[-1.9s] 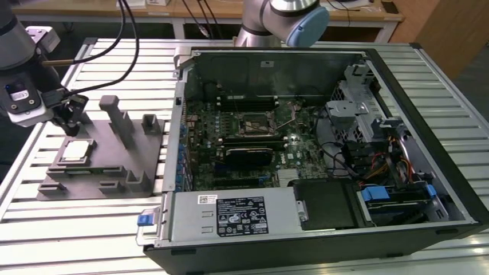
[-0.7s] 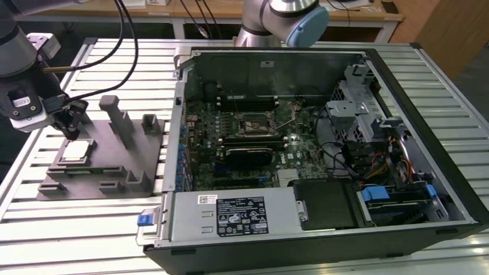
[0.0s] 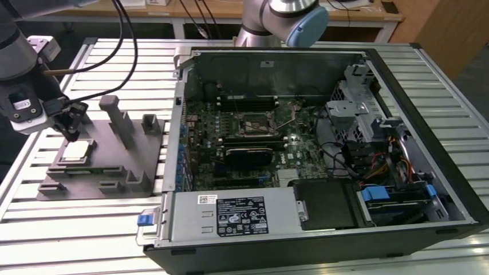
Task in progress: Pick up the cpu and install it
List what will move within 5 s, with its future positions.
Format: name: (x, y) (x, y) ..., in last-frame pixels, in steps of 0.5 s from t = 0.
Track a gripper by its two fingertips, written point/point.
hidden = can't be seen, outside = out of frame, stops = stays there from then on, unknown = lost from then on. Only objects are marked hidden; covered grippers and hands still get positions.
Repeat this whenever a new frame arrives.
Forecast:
gripper: (78, 141)/(78, 141) (78, 142)/(78, 142) (79, 143)/(78, 143) (79, 145)/(78, 145) (79, 147)/(78, 147) (79, 149)/(79, 149) (79, 151)/(79, 151) (79, 151)/(79, 151) (79, 151)/(79, 151) (80, 151)/(78, 151) (86, 151)/(72, 151)

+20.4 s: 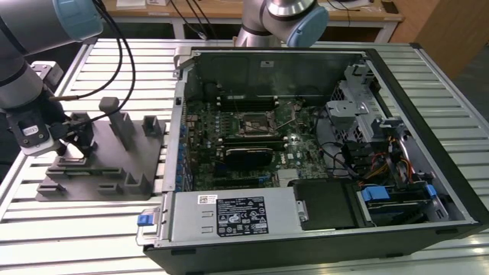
silver square cpu: (75, 152) (74, 151) (72, 148) (67, 144) (66, 142) (64, 140) (62, 138) (61, 135) (59, 133) (57, 131) (55, 129)
gripper: (90, 155)/(69, 154) (90, 155)/(69, 154) (88, 152)/(67, 152) (85, 149)/(64, 148) (82, 144)/(60, 144) (80, 142)/(58, 142) (79, 140)/(56, 140) (77, 138)/(54, 138) (75, 136)/(52, 136) (74, 134)/(51, 134) (72, 132)/(49, 132)

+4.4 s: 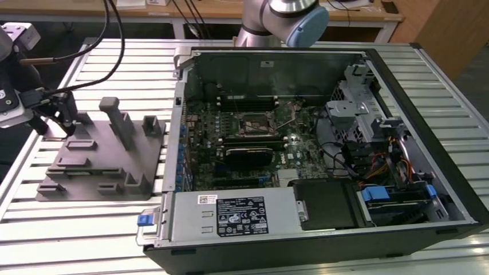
silver square cpu: (57, 131) (55, 129) (53, 127) (51, 124) (49, 121) (47, 119) (44, 116) (42, 114) (39, 111) (37, 109) (35, 106)
gripper: (74, 135)/(51, 134) (72, 133)/(49, 132) (71, 130)/(47, 130) (69, 128)/(45, 128) (67, 126)/(43, 125) (65, 123)/(40, 122) (63, 121)/(38, 120) (61, 118)/(36, 118) (59, 116)/(34, 115) stops

